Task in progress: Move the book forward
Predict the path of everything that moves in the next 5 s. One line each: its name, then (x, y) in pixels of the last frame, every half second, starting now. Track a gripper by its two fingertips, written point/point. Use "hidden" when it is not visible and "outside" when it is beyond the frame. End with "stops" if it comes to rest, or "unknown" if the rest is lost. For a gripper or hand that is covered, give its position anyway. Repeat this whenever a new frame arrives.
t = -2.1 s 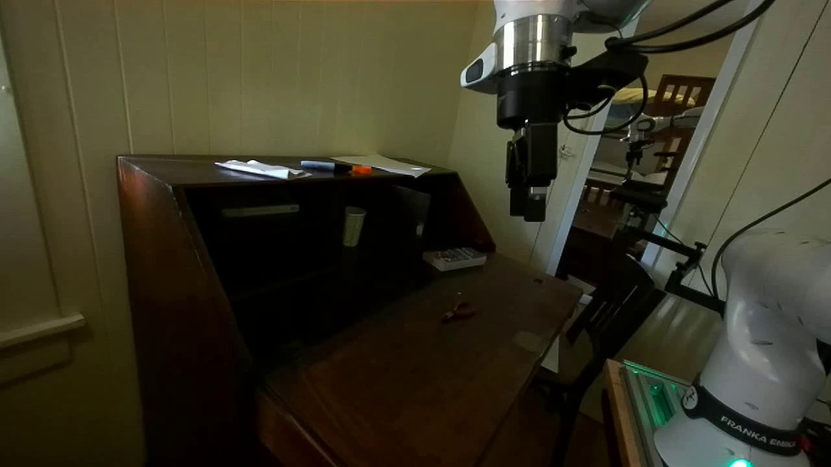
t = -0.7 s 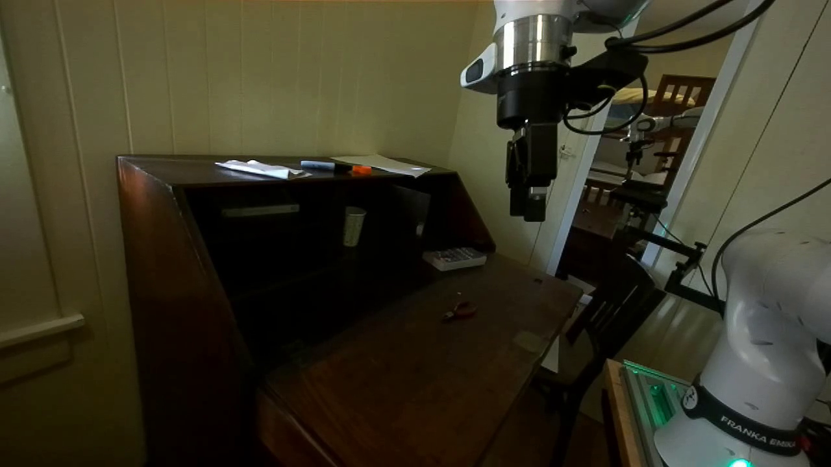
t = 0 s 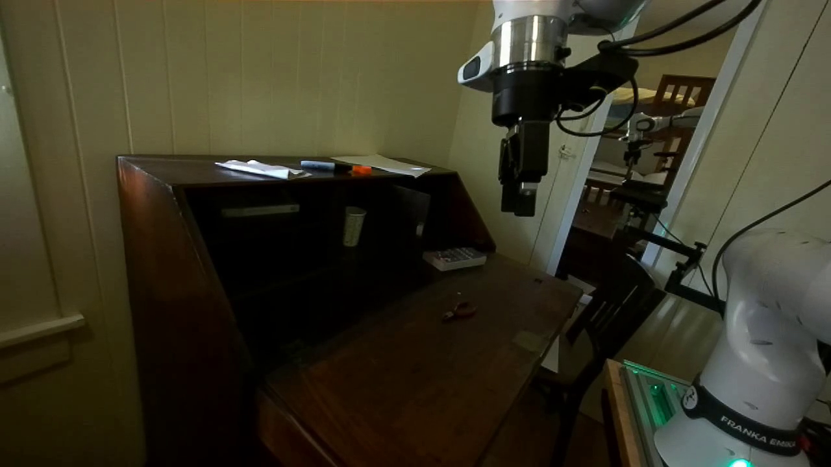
gripper: (508, 211)/(520, 215) (483, 204)/(504, 212) (472, 198)/(481, 207) (480, 193)/(474, 193) (486, 200)/(470, 198) (485, 200)/(468, 198) (484, 191)/(462, 186) (487, 204)/(462, 198) (474, 223)/(449, 216) (461, 228)/(437, 222) (461, 239)/(438, 237)

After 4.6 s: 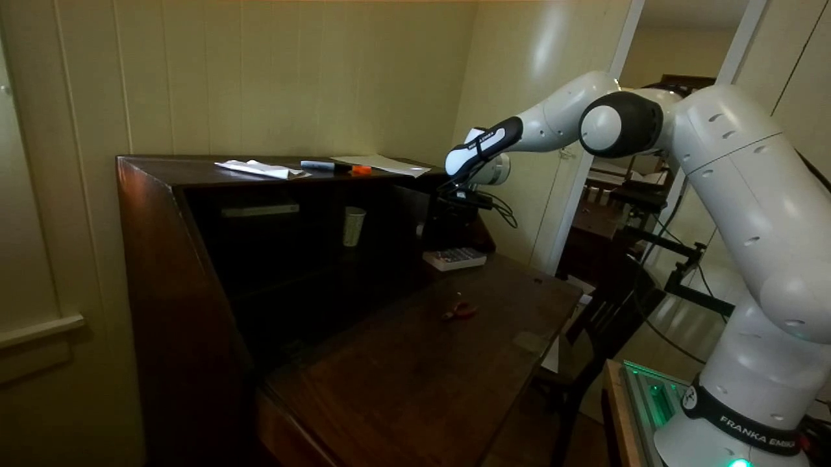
paperback book: (454, 258) (454, 258) (455, 259) (460, 261) (472, 269) (488, 278) (500, 285) (508, 288) (516, 292) stops
gripper: (461, 230)/(437, 225) (461, 240)/(439, 238) (463, 245)/(442, 246) (473, 252)/(453, 254) (484, 258)/(465, 260) (502, 268)/(482, 270) (528, 285)/(506, 284) (538, 295)/(513, 288) (540, 286)/(514, 277) (548, 231)/(522, 223) (525, 196)/(505, 190)

